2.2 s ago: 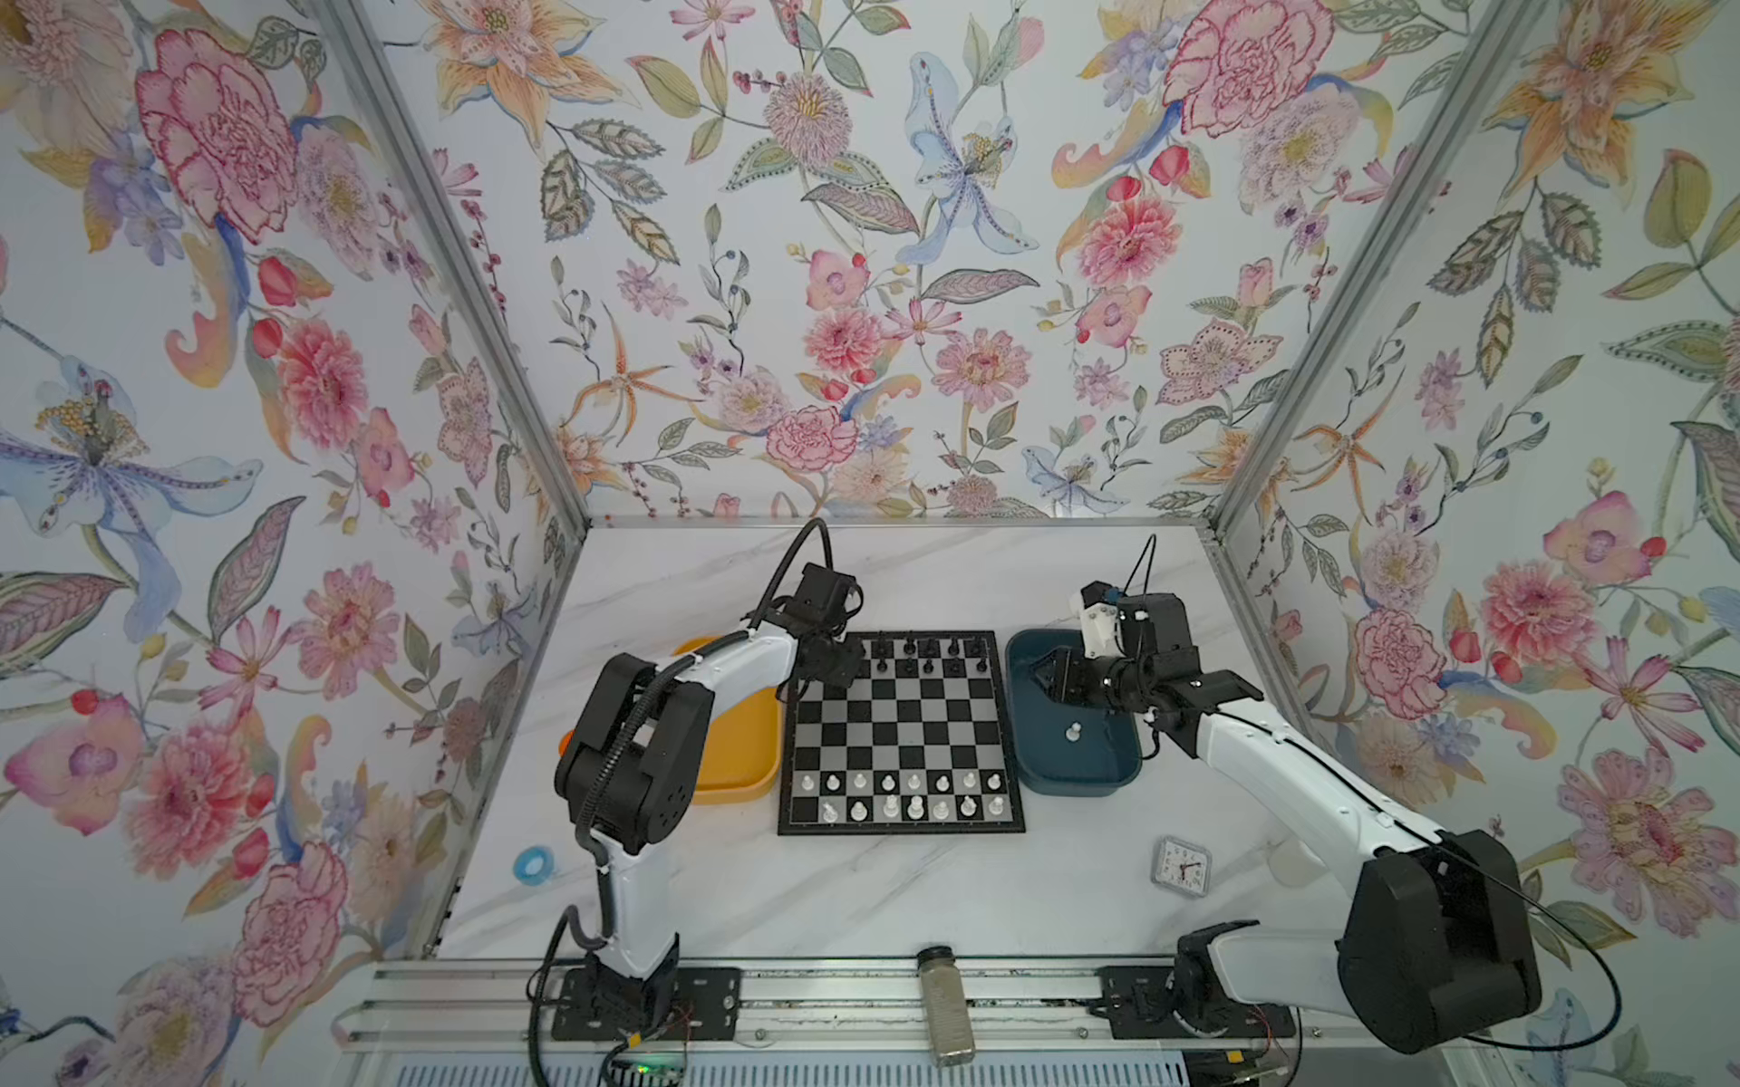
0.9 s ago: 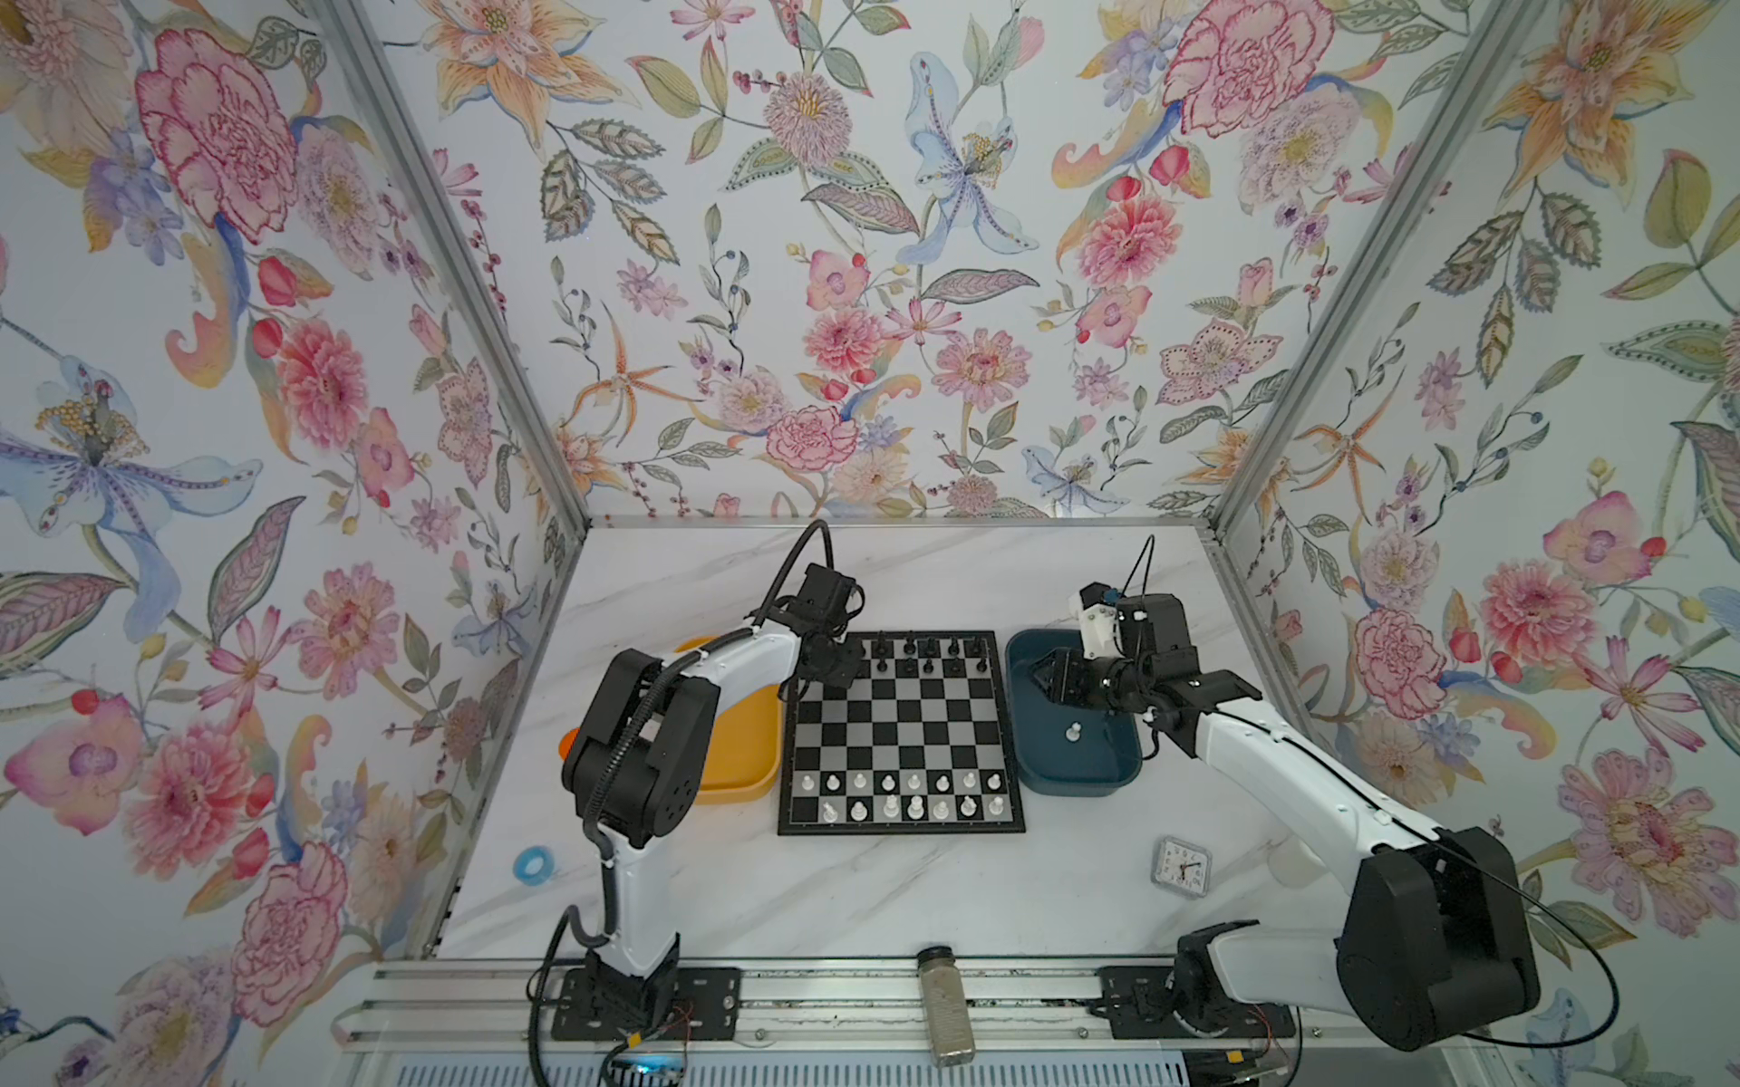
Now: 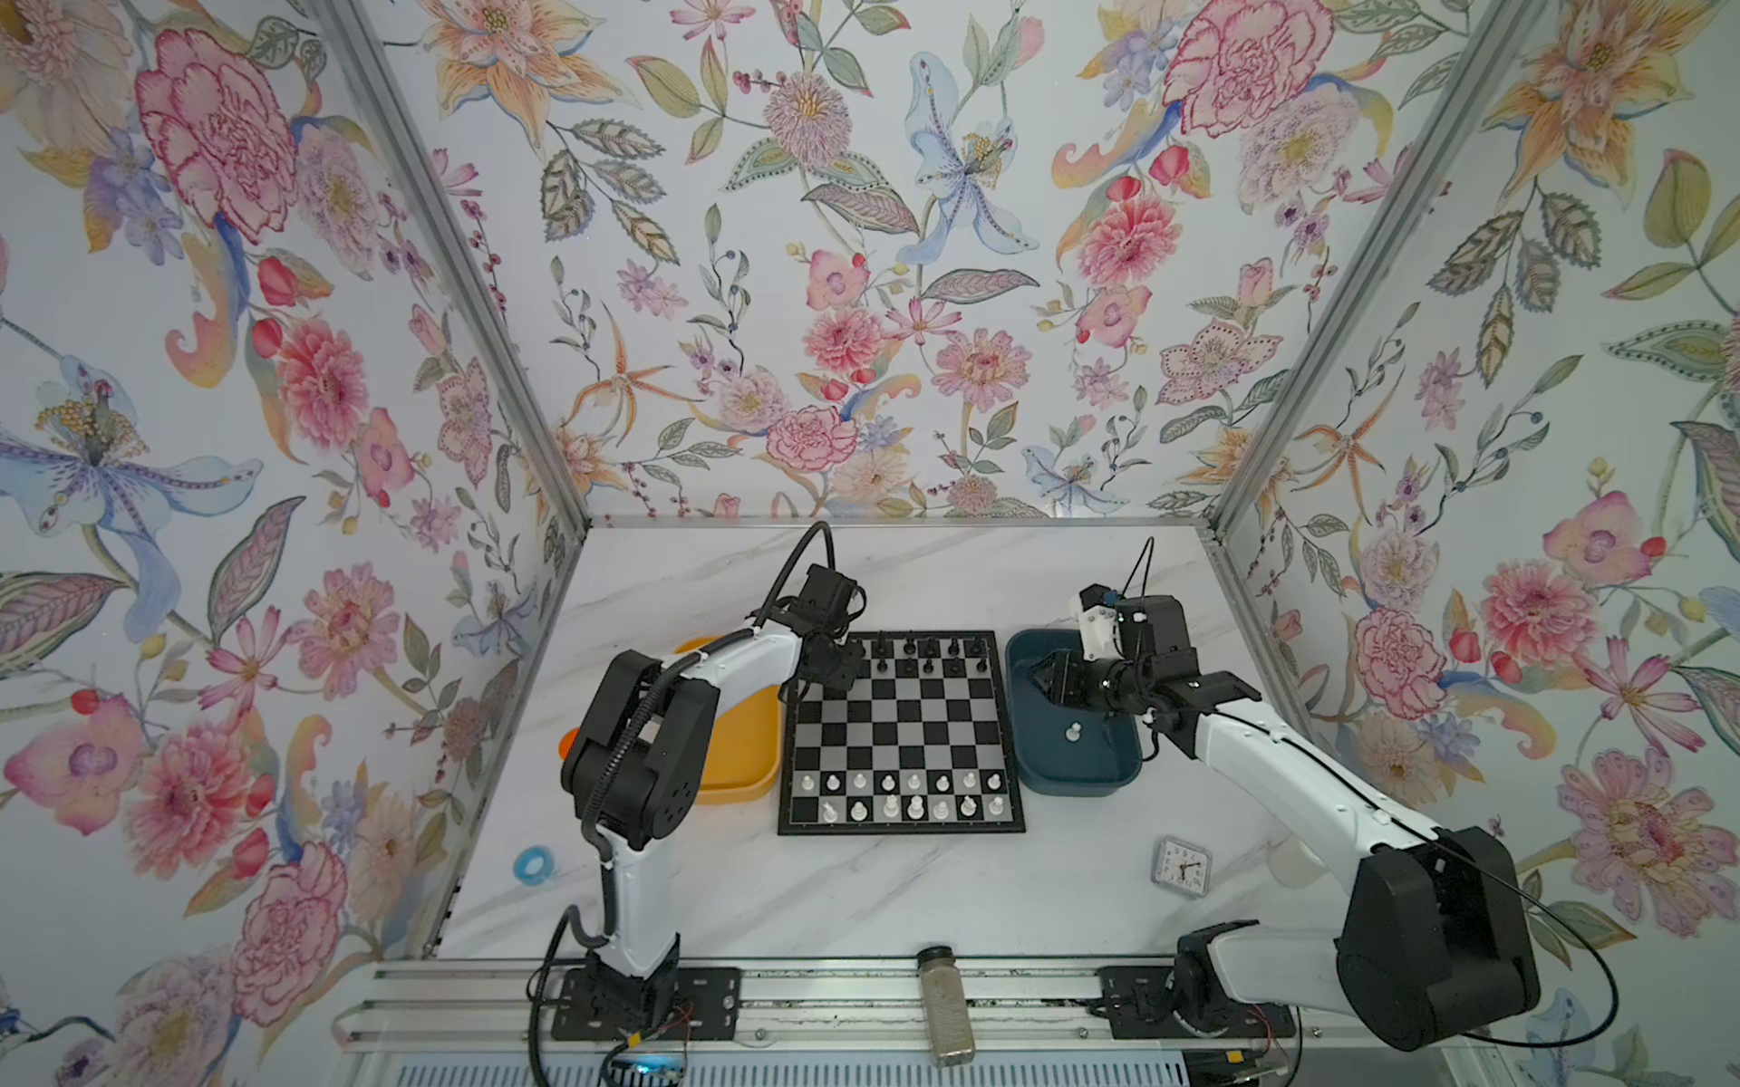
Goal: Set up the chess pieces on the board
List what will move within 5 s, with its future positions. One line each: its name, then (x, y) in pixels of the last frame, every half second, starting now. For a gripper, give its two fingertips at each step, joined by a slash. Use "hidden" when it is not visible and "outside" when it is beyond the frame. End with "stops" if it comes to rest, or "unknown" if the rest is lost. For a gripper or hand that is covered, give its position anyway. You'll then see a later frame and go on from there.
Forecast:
robot's left gripper: (831, 664)/(846, 668) (830, 648)/(846, 653) (805, 578)/(829, 585) (736, 597)/(775, 606) (724, 603)/(765, 613) (754, 612)/(796, 628) (771, 621)/(810, 640) stops
robot's right gripper: (1028, 673)/(1044, 676) (1028, 673)/(1045, 676) (1053, 678)/(1073, 681) (1075, 708)/(1100, 710) (1073, 724)/(1097, 726) (1070, 730)/(1091, 731) (1069, 723)/(1086, 724) (1069, 727)/(1081, 728) (1071, 728)/(1077, 728) (1062, 717)/(1068, 717) (1042, 702)/(1047, 702)

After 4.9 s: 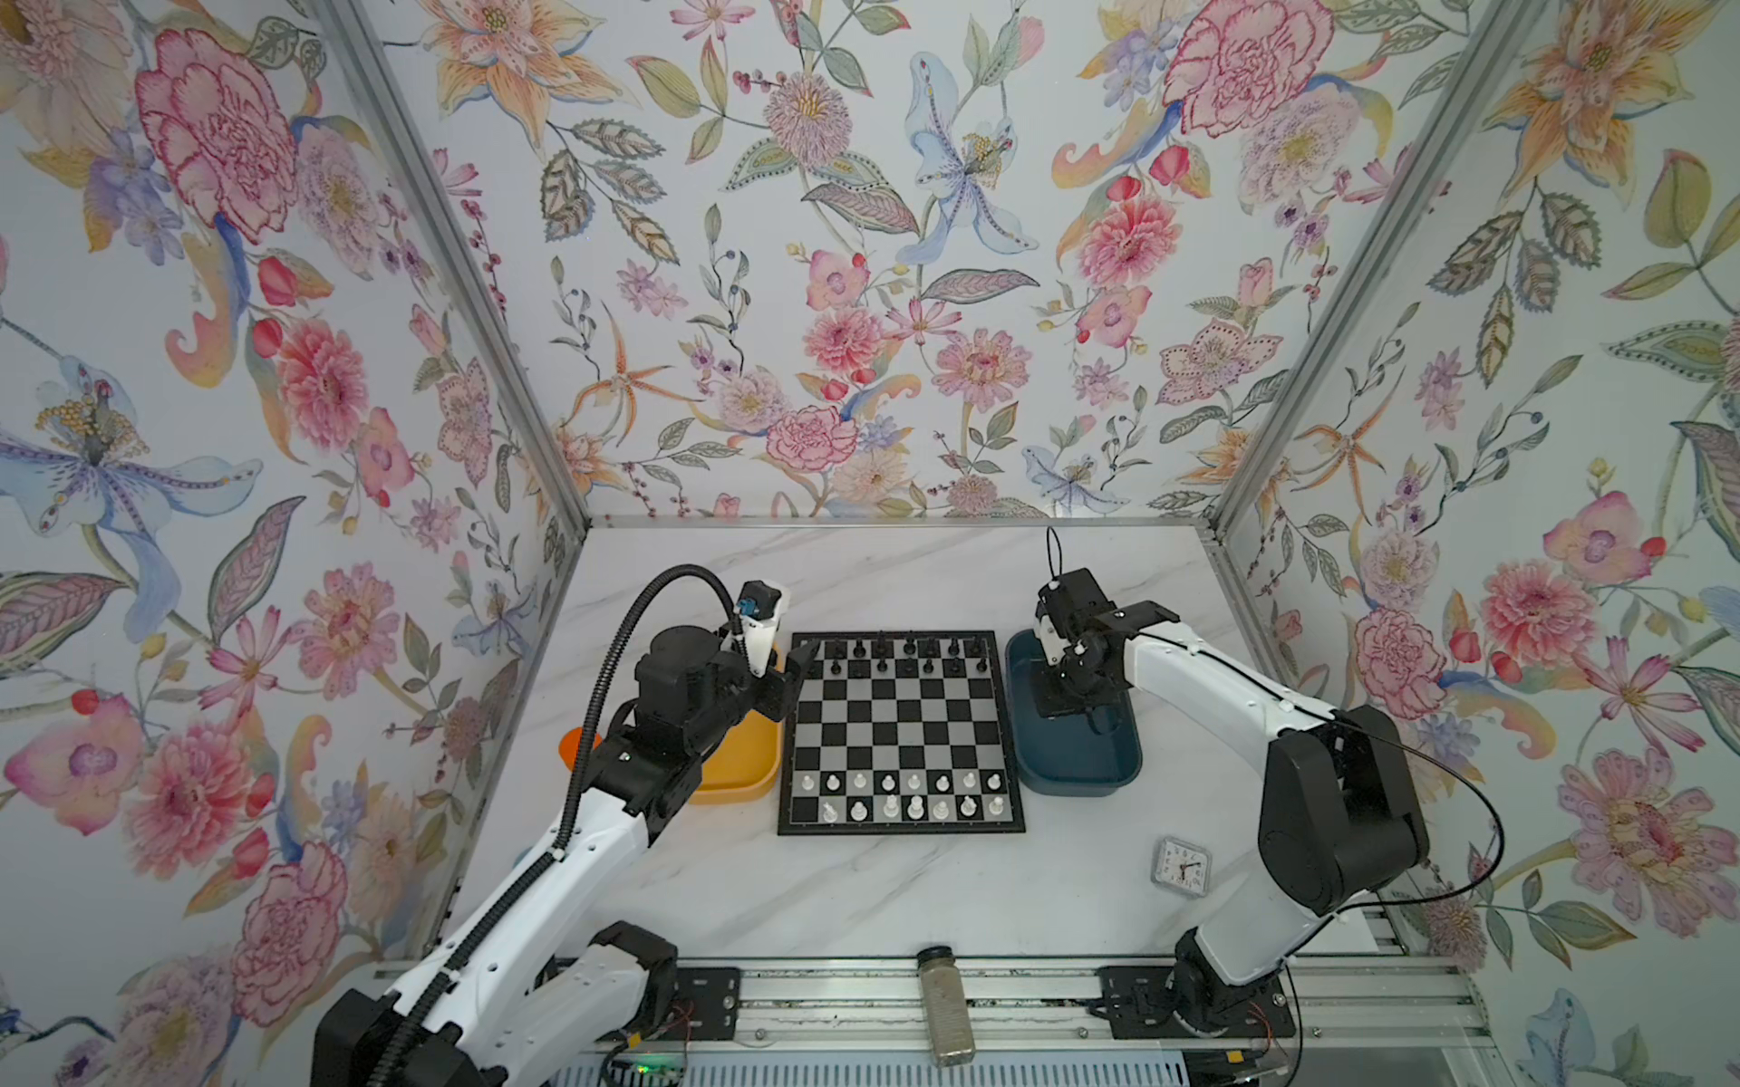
robot's left gripper: (779, 623)/(817, 644) (778, 627)/(815, 647) (769, 624)/(806, 644) (766, 629)/(804, 652) (750, 630)/(790, 652) (730, 635)/(772, 654) (717, 641)/(761, 660) stops
robot's right gripper: (1047, 705)/(1052, 704) (1002, 689)/(1007, 687) (923, 710)/(928, 708) (860, 759)/(864, 755) (822, 783)/(826, 779) (804, 799)/(808, 795) stops

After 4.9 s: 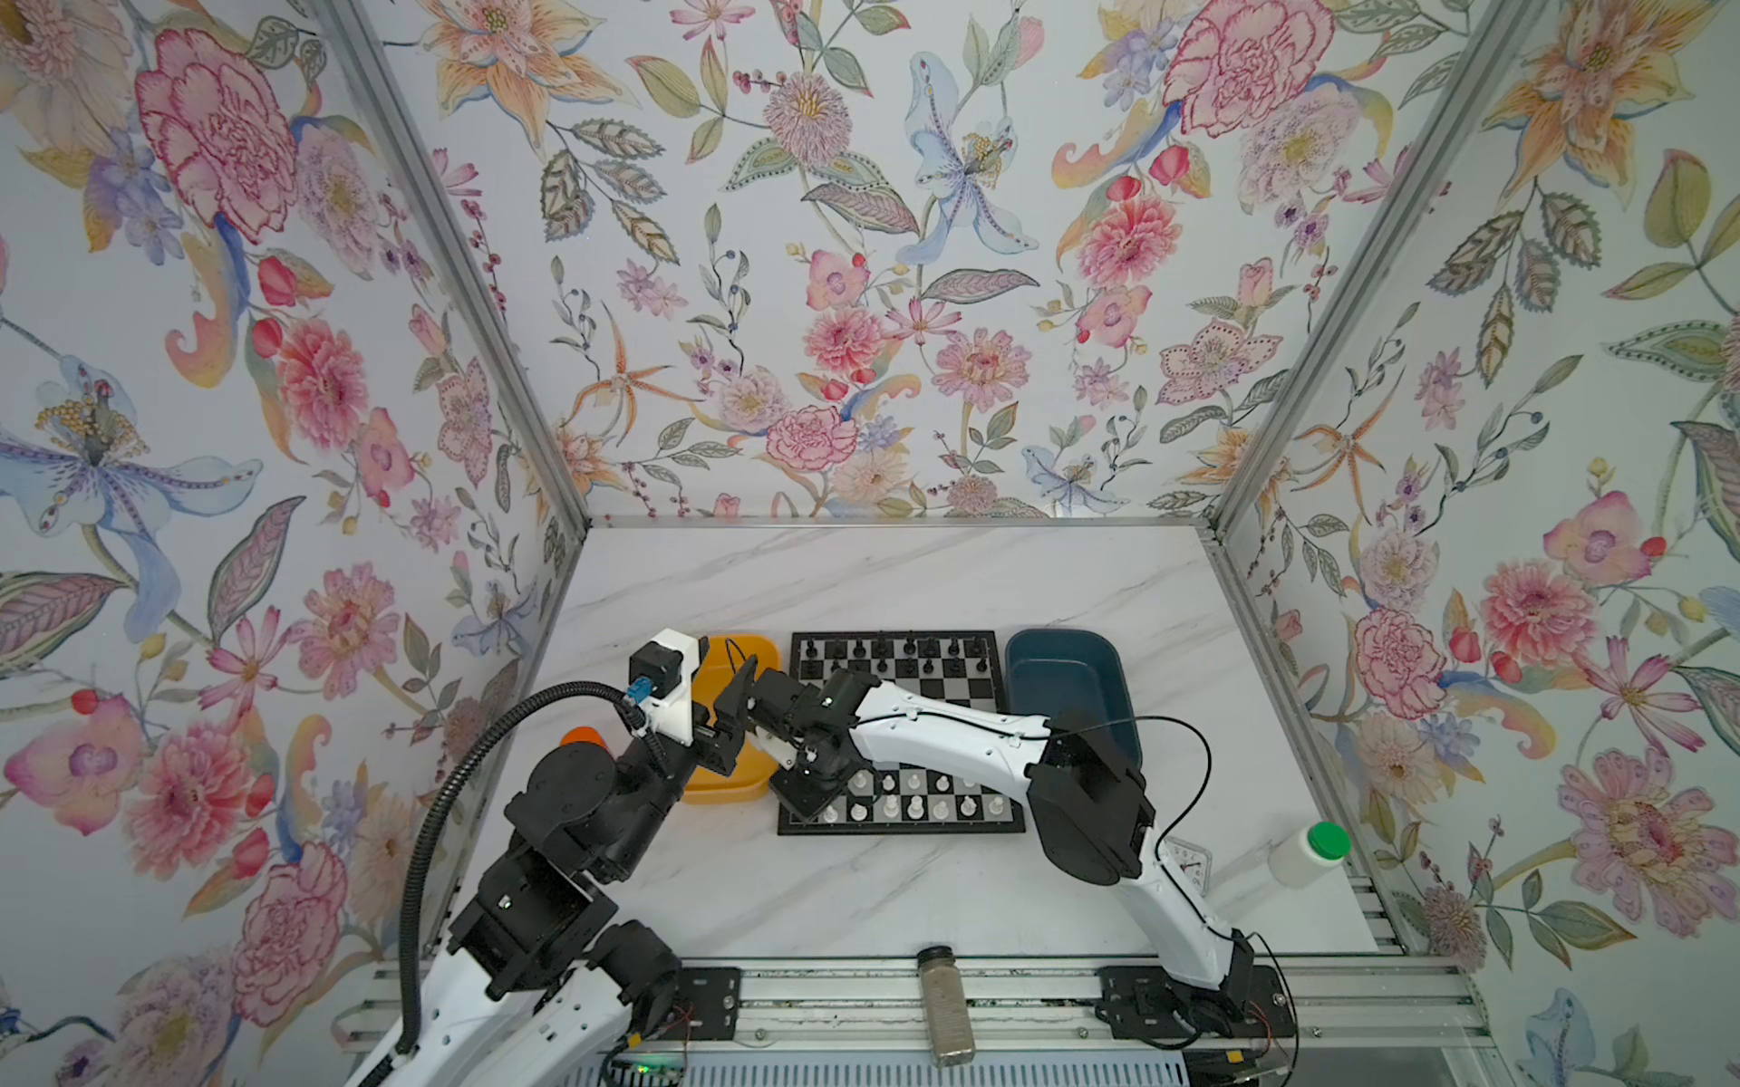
robot's left gripper: (712, 642)/(757, 660) (710, 642)/(756, 659) (711, 642)/(756, 660) (710, 643)/(756, 660) (710, 643)/(756, 660) (708, 643)/(753, 660) (704, 642)/(750, 658) (694, 630)/(775, 651) (625, 655)/(706, 649) (595, 699)/(672, 683) (614, 710)/(687, 702)
robot's right gripper: (801, 807)/(805, 803) (801, 807)/(805, 803) (800, 808)/(805, 803) (798, 810)/(807, 801) (796, 811)/(809, 799) (791, 802)/(807, 788) (850, 721)/(871, 707) (1047, 652)/(1121, 641) (1115, 675)/(1194, 676) (1129, 677)/(1202, 684) (1109, 679)/(1179, 681)

